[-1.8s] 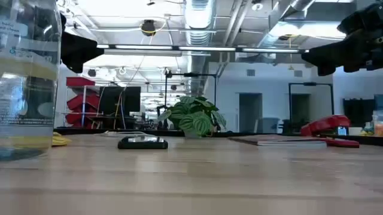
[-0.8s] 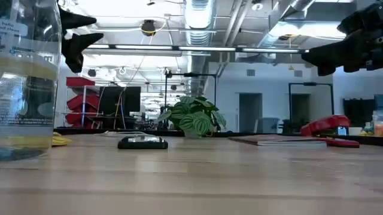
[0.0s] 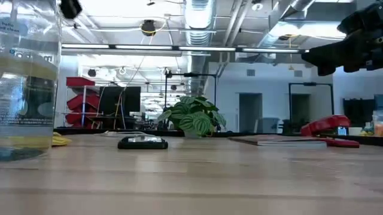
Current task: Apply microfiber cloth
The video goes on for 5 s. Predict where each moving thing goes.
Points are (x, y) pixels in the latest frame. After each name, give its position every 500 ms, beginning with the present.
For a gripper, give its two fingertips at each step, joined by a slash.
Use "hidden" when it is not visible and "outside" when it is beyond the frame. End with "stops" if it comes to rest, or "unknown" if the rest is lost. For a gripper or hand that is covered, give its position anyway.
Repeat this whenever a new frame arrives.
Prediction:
clear spray bottle: (25, 75) (25, 75) (25, 75) (22, 75) (19, 75) (19, 75) (19, 75) (27, 72) (191, 64) (223, 75) (239, 79)

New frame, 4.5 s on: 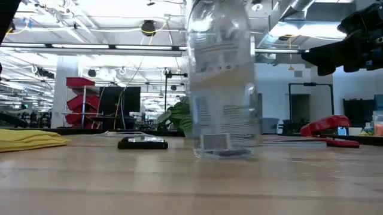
clear spray bottle: (223, 75) (239, 79) (247, 80) stops
yellow microfiber cloth: (27, 140) (27, 140) (27, 140) (27, 140) (27, 140) (27, 140) (27, 140) (30, 140) (44, 141) (71, 144) (97, 146)

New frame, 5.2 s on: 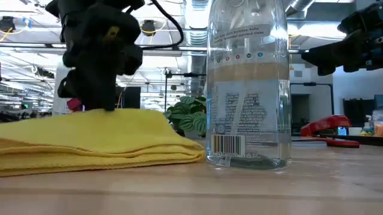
yellow microfiber cloth: (96, 143) (91, 132) (91, 147) stops
left gripper: (99, 127)/(110, 111) (90, 92)/(107, 70) (95, 84)/(110, 69) (114, 70)/(128, 53) (116, 70)/(130, 53) (118, 66)/(130, 50) (115, 53)/(125, 40) (104, 81)/(112, 68) (98, 117)/(105, 105) (107, 127)/(114, 118) (117, 137)/(122, 130)
right gripper: (301, 56)/(309, 50) (300, 57)/(307, 51) (298, 56)/(302, 53) (300, 45)/(302, 42) (297, 26)/(302, 18) (286, 20)/(296, 7) outside outside (177, 93)/(165, 95) (171, 112)/(155, 108) (166, 131)/(145, 122)

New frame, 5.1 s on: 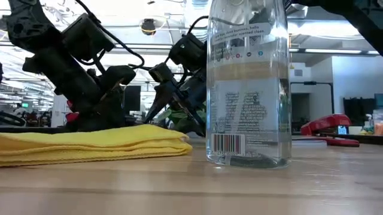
black smartphone: hidden hidden hidden hidden hidden hidden hidden hidden (166, 59) (148, 19) (145, 10)
left gripper: (119, 139)/(124, 133) (111, 140)/(116, 134) (118, 139)/(123, 133) (118, 139)/(123, 134) (105, 140)/(111, 134) (117, 139)/(123, 133) (122, 114)/(126, 109) (124, 83)/(126, 79) (126, 52)/(126, 49) (136, 33)/(136, 18) (141, 16)/(141, 7)
right gripper: (165, 135)/(142, 125) (166, 135)/(144, 125) (165, 135)/(142, 123) (166, 136)/(146, 128) (166, 136)/(147, 129) (165, 136)/(146, 128) (165, 114)/(150, 107) (166, 87)/(156, 80) (167, 60)/(162, 54) (158, 17)/(150, 11) (154, 9)/(147, 2)

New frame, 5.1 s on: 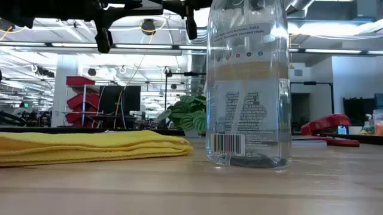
black smartphone: (145, 8) hidden hidden hidden hidden hidden (181, 14) (180, 22) (172, 24) (166, 26) (129, 12)
left gripper: (142, 13)/(142, 5) outside outside outside outside outside outside (168, 21)/(174, 4) (165, 22)/(168, 9) (160, 24)/(159, 18) (129, 8)/(126, 13)
right gripper: (153, 8)/(147, 0) outside outside outside outside outside (195, 21)/(194, 15) (194, 24)/(192, 17) (197, 23)/(191, 14) (203, 18)/(190, 8) outside

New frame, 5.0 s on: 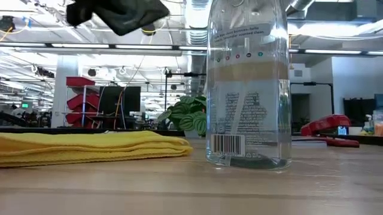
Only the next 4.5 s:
clear spray bottle: (248, 81) (248, 81) (248, 81) (246, 81) (233, 81) (231, 81) (231, 81) (231, 82) (235, 82) (238, 82)
black smartphone: (129, 12) (120, 3) (129, 11) (121, 11) (123, 4) (151, 1) stops
left gripper: (129, 8)/(126, 13) outside (130, 4)/(128, 9) (122, 5)/(120, 10) outside outside outside outside outside outside

